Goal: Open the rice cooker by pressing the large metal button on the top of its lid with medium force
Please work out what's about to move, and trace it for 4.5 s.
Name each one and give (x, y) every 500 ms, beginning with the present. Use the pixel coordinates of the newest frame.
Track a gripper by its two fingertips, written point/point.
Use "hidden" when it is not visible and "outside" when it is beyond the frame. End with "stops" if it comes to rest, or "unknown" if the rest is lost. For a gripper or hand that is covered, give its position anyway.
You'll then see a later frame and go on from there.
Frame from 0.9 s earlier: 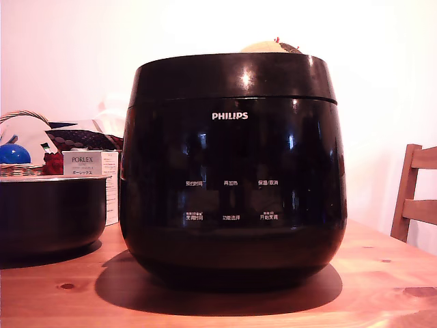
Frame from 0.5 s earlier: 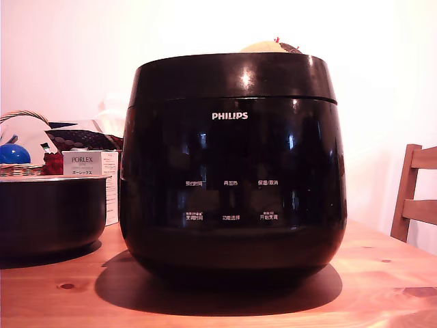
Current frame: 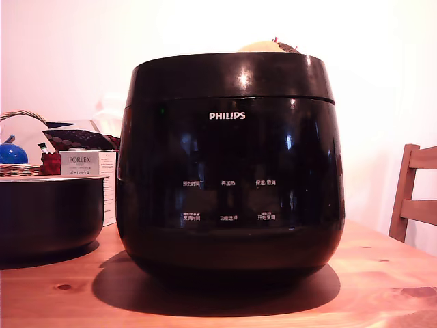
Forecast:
black rice cooker lid: (233, 79) (233, 79) (233, 79) (233, 79) (233, 79) (233, 79) (233, 79) (232, 66) (231, 52) (231, 49)
black robot gripper: outside outside outside (244, 52)/(245, 48) (241, 54)/(241, 51) (238, 56)/(238, 53) (237, 58)/(237, 54) outside outside (56, 11)/(58, 8)

